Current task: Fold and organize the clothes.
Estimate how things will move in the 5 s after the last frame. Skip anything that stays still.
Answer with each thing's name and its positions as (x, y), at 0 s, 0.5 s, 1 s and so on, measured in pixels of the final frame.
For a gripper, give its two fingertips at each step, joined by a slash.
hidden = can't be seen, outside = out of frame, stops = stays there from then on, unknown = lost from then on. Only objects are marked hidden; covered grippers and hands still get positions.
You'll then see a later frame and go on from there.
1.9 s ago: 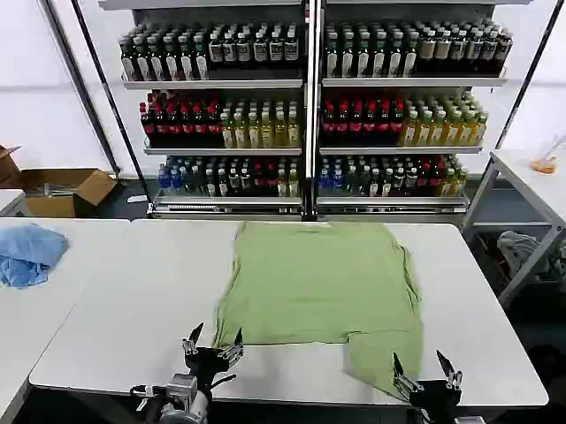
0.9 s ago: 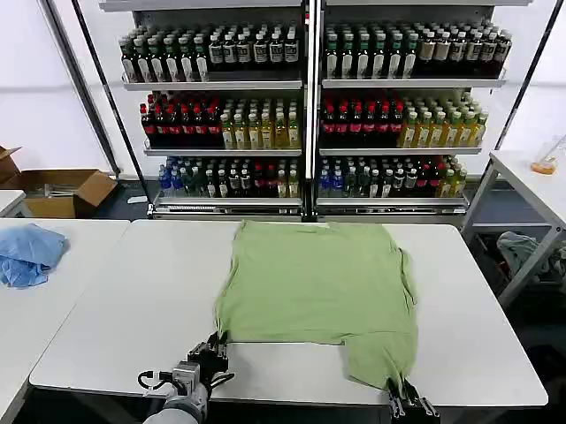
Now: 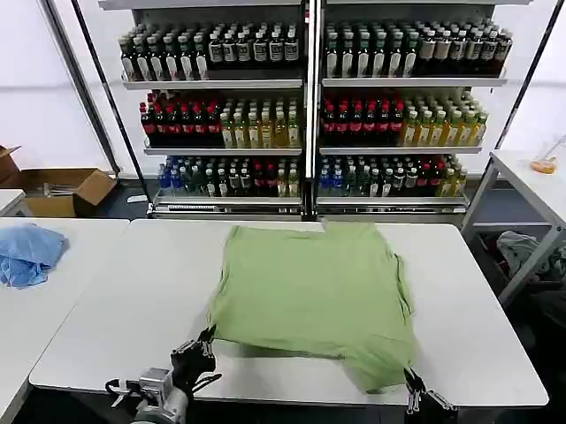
light green shirt: (317, 297) (315, 290) (316, 281) (316, 276) (315, 276) (315, 276) (315, 276) (315, 280) (316, 294) (314, 316) (312, 329)
robot's left gripper: (214, 322)/(215, 322) (220, 309)/(221, 310) (228, 294)/(228, 294) (232, 284)/(233, 284) (218, 284)/(246, 288) (208, 292)/(237, 294) (222, 295)/(223, 295) (227, 304)/(228, 304) (219, 318)/(220, 318) (208, 339)/(209, 339) (189, 350)/(223, 358)
robot's right gripper: (407, 355)/(407, 355) (410, 313)/(410, 313) (411, 287)/(411, 287) (404, 282)/(404, 282) (381, 294)/(411, 289) (390, 314)/(421, 311) (401, 318)/(401, 318) (399, 325)/(399, 325) (401, 339)/(401, 339) (403, 369)/(406, 368) (393, 362)/(429, 355)

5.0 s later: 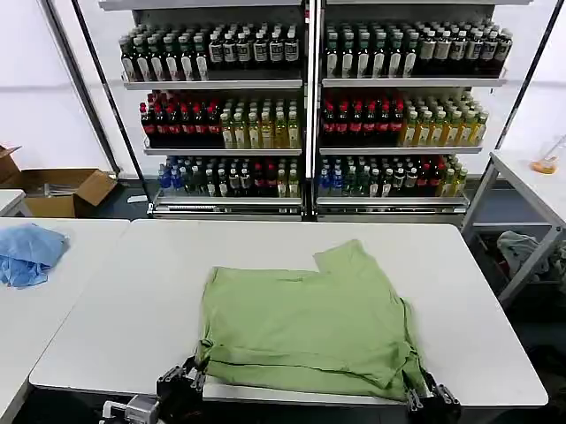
light green shirt: (312, 329) (312, 329) (312, 329) (312, 329) (312, 329) (312, 329) (310, 329) (309, 329) (308, 328) (309, 334) (310, 346)
robot's left gripper: (189, 350)/(223, 358) (188, 320)/(221, 326) (204, 280)/(234, 285) (212, 254)/(239, 258) (210, 256)/(235, 260) (221, 270)/(222, 270) (224, 275)/(225, 275) (225, 262)/(226, 262) (217, 261)/(218, 261) (212, 279)/(212, 279) (210, 307)/(211, 308)
robot's right gripper: (393, 362)/(429, 355) (391, 316)/(426, 313) (373, 271)/(403, 270) (358, 245)/(384, 244) (348, 242)/(373, 242) (356, 248)/(356, 248) (351, 250)/(351, 250) (354, 241)/(354, 241) (370, 242)/(370, 242) (381, 262)/(381, 262) (393, 293)/(393, 293)

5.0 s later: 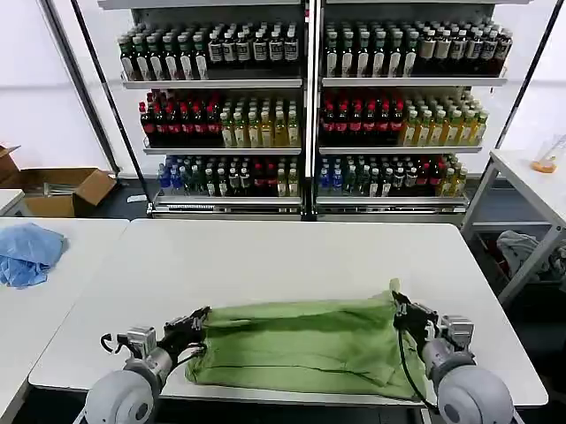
light green shirt: (310, 346) (309, 350) (309, 350) (309, 350) (309, 350) (292, 348) (219, 338) (208, 334) (229, 336) (234, 338) (235, 339)
robot's left gripper: (210, 307)/(211, 308) (200, 311)/(228, 317) (195, 313)/(226, 315) (188, 333)/(221, 331) (205, 340)/(205, 340) (197, 337)/(198, 337) (119, 302)/(120, 302) (126, 279)/(127, 278) (223, 291)/(223, 290) (255, 312)/(283, 309) (244, 309)/(274, 308)
robot's right gripper: (393, 293)/(393, 293) (379, 308)/(411, 306) (380, 316)/(413, 314) (380, 319)/(413, 317) (381, 319)/(415, 317) (383, 314)/(417, 312) (382, 311)/(415, 308) (383, 310)/(416, 307) (385, 310)/(418, 307) stops

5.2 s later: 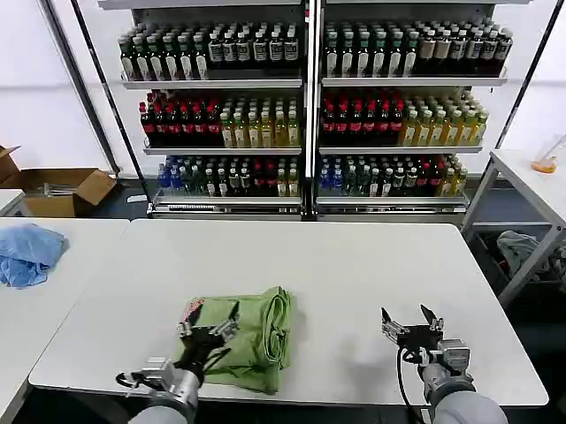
light green shirt: (235, 340) (235, 340) (235, 340) (229, 337) (199, 319) (158, 297) (179, 294) (241, 304) (272, 304) stops
robot's left gripper: (209, 303)/(240, 301) (173, 316)/(203, 309) (195, 323)/(200, 322) (207, 327)/(207, 327) (189, 305)/(190, 305) (119, 255)/(120, 255) (204, 281)/(205, 281) (272, 291)/(298, 306) (304, 278)/(333, 288) (232, 265)/(262, 266) (172, 276)/(205, 272)
robot's right gripper: (382, 304)/(415, 302) (382, 305)/(415, 302) (382, 304)/(415, 302) (384, 304)/(417, 302) (383, 301)/(416, 299) (382, 297)/(415, 295) (386, 299)/(420, 296) (389, 301)/(423, 300) (381, 298)/(414, 296) (340, 291)/(369, 292) (307, 301)/(334, 304)

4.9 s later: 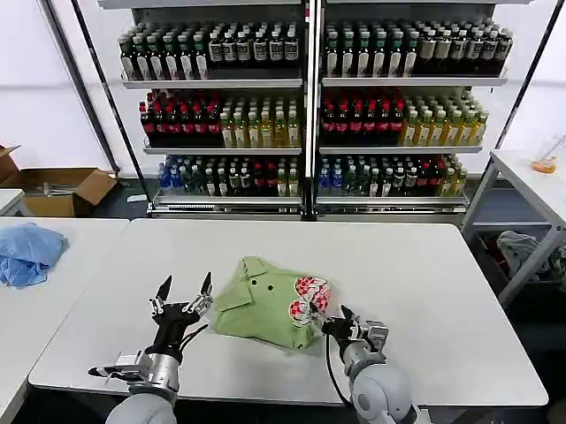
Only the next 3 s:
light green shirt: (272, 304) (273, 304) (286, 299) (308, 290) (314, 290) stops
robot's left gripper: (178, 274)/(211, 270) (158, 281)/(192, 276) (155, 283)/(189, 278) (164, 283)/(198, 280) (165, 283)/(200, 280) (166, 285)/(202, 284) (163, 287)/(199, 287)
robot's right gripper: (312, 300)/(338, 302) (309, 303)/(309, 303) (322, 282)/(322, 282) (337, 268)/(364, 264) (360, 269)/(391, 265) (375, 281)/(410, 278) (380, 283)/(418, 279)

